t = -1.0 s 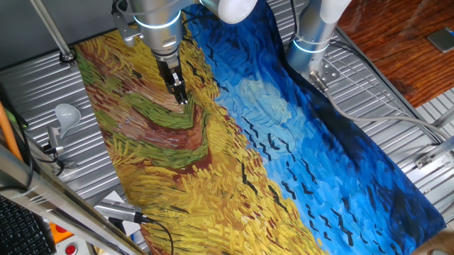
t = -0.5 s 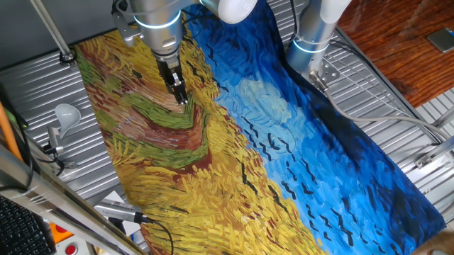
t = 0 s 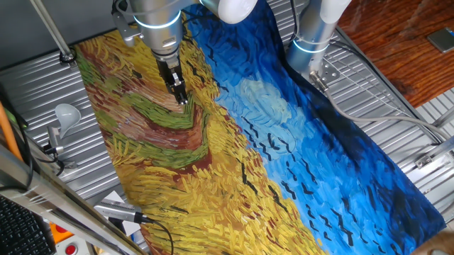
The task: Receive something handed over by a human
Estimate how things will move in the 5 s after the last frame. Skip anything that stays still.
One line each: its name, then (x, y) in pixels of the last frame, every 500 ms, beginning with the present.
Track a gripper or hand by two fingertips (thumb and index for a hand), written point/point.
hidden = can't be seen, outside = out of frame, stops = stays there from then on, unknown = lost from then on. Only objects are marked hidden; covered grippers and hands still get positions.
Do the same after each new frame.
pink toy figure with brown ears: hidden hidden hidden hidden hidden (98, 176) (150, 121) (160, 109) (161, 110) (160, 112) (159, 114)
black two-finger gripper: (177, 94)/(183, 104) (176, 92)/(182, 102) (175, 86)/(181, 96) (170, 86)/(179, 93) (167, 89)/(184, 94) (165, 93)/(189, 96) (160, 95)/(191, 94) (158, 94)/(191, 94) (159, 93)/(190, 97) (165, 94)/(187, 103) (169, 96)/(187, 106)
human hand: outside outside outside outside outside (98, 178)/(113, 186) (147, 125)/(162, 137) (160, 111)/(175, 120) (160, 110)/(179, 125) (160, 111)/(179, 125) (152, 124)/(169, 136)

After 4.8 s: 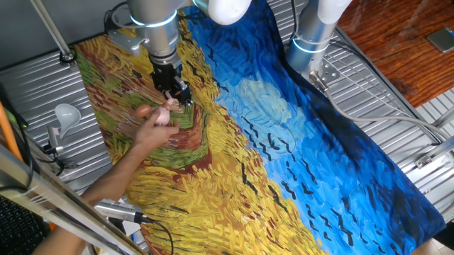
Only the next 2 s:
pink toy figure with brown ears: (160, 113) (158, 114) (151, 109) stops
black two-finger gripper: (169, 96)/(187, 106) (169, 96)/(187, 106) (160, 89)/(179, 98) stops
human hand: (158, 111)/(178, 125) (142, 143)/(156, 151) outside outside outside

